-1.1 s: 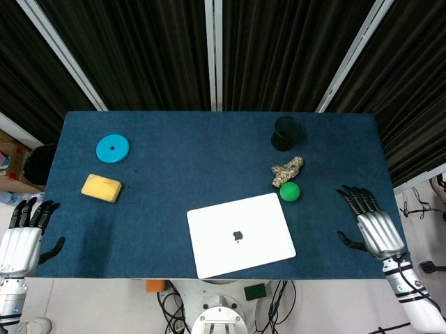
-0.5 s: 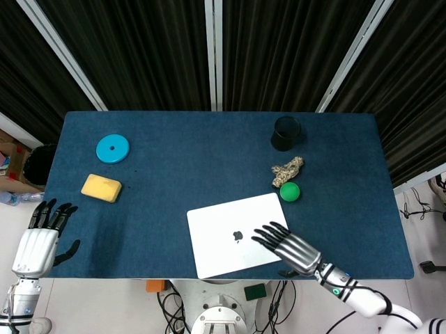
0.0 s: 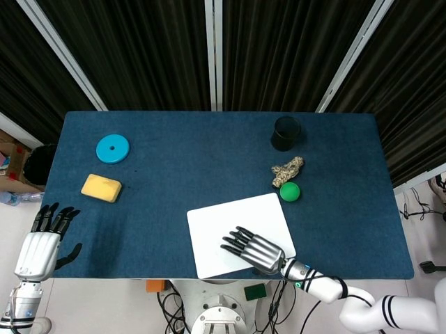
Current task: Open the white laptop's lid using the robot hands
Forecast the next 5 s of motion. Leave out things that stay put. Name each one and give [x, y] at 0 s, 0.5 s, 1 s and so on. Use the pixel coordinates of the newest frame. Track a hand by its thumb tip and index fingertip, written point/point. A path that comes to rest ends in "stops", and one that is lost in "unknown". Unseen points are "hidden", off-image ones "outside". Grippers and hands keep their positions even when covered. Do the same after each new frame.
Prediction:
white laptop: [240, 235] [238, 232] [235, 225] [230, 216] [226, 205] [225, 198] [224, 196] [224, 194] [225, 191] [226, 188] [225, 186]
left robot hand: [80, 244]/[79, 211] [80, 245]/[79, 211] [81, 245]/[80, 213] [89, 249]/[88, 218] [112, 256]/[116, 225] [144, 255]/[153, 225] [163, 250]/[174, 222] [173, 246]/[185, 219] [179, 242]/[192, 219] [181, 239]/[194, 217] [182, 239]/[194, 217]
right robot hand: [244, 271]/[221, 246] [237, 265]/[214, 241] [230, 259]/[208, 236] [221, 248]/[200, 225] [212, 230]/[193, 209] [209, 218]/[191, 196] [207, 214]/[189, 192] [206, 213]/[189, 192] [207, 212]/[192, 194] [211, 206]/[197, 187] [212, 186]/[199, 163]

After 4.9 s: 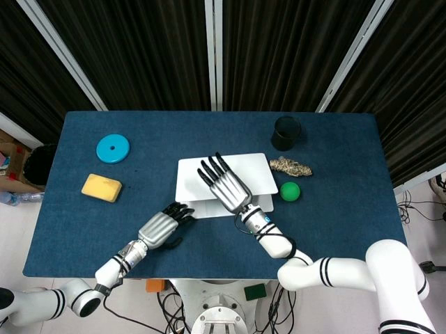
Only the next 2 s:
white laptop: [226, 186] [224, 186] [223, 174] [222, 169] [220, 166]
right robot hand: [211, 192]/[198, 170] [215, 161]/[204, 138] [223, 135]/[212, 112] [227, 123]/[218, 99] [225, 118]/[217, 94]

